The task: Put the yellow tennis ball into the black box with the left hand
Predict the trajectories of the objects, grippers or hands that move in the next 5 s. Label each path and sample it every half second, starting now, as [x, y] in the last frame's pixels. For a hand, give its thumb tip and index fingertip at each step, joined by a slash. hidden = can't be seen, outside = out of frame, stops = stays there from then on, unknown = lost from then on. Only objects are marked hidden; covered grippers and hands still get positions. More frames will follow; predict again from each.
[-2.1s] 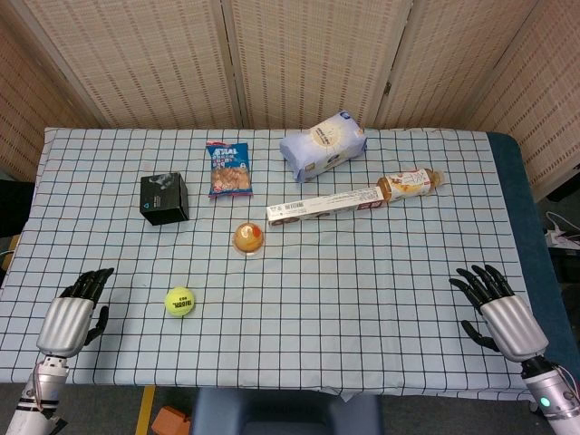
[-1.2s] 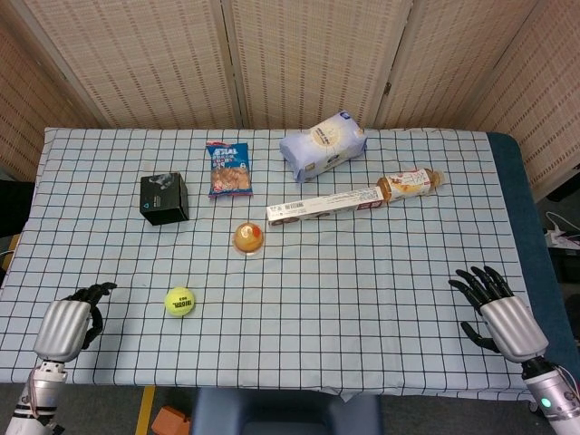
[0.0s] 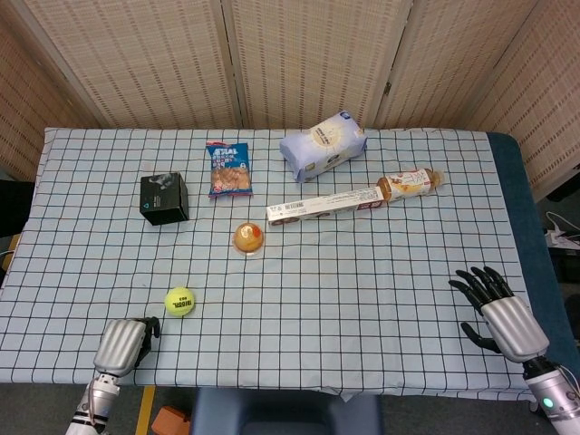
yellow tennis ball: [179, 301] [179, 301] [179, 300] [180, 293] [183, 282] [185, 275] [185, 275] [185, 274] [185, 270] [186, 265] [184, 259]
left hand: [148, 331]/[157, 336] [165, 330]/[173, 336] [174, 326]/[182, 332] [177, 318]/[184, 323] [180, 307]/[186, 312] [181, 299]/[186, 305] [183, 301]/[190, 306] [185, 299]/[202, 294] [188, 295]/[206, 291] [192, 287]/[210, 283] [191, 284]/[208, 279]

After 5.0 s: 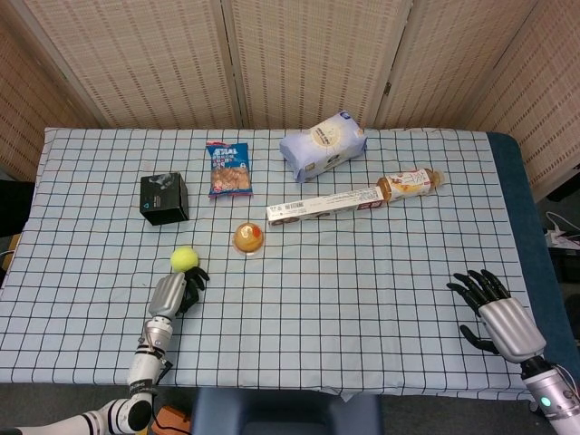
yellow tennis ball: [184, 259] [184, 253] [186, 245] [187, 238] [186, 232] [184, 227] [183, 223] [180, 218] [179, 217] stops
left hand: [191, 284]/[208, 279] [193, 275]/[209, 271] [197, 266]/[213, 262] [197, 258]/[212, 255] [196, 251]/[211, 247] [195, 248]/[208, 241] [194, 247]/[206, 230] [192, 242]/[202, 224] [190, 236]/[200, 224] [194, 234]/[201, 221] [198, 237]/[202, 221]

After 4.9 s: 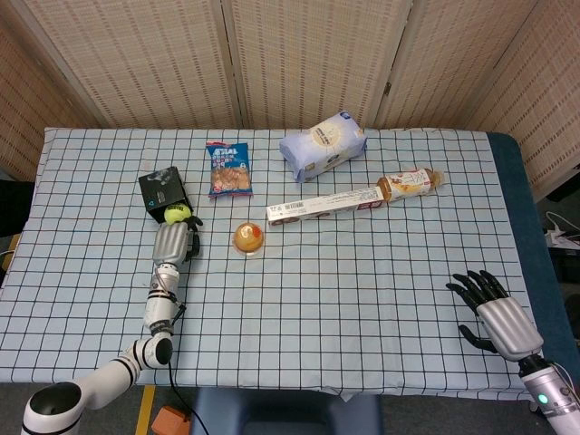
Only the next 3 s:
left hand: [197, 236]/[202, 223] [201, 241]/[204, 216] [201, 242]/[203, 213] [199, 241]/[200, 210] [195, 243]/[198, 212] [168, 257]/[175, 232] [120, 289]/[131, 267]

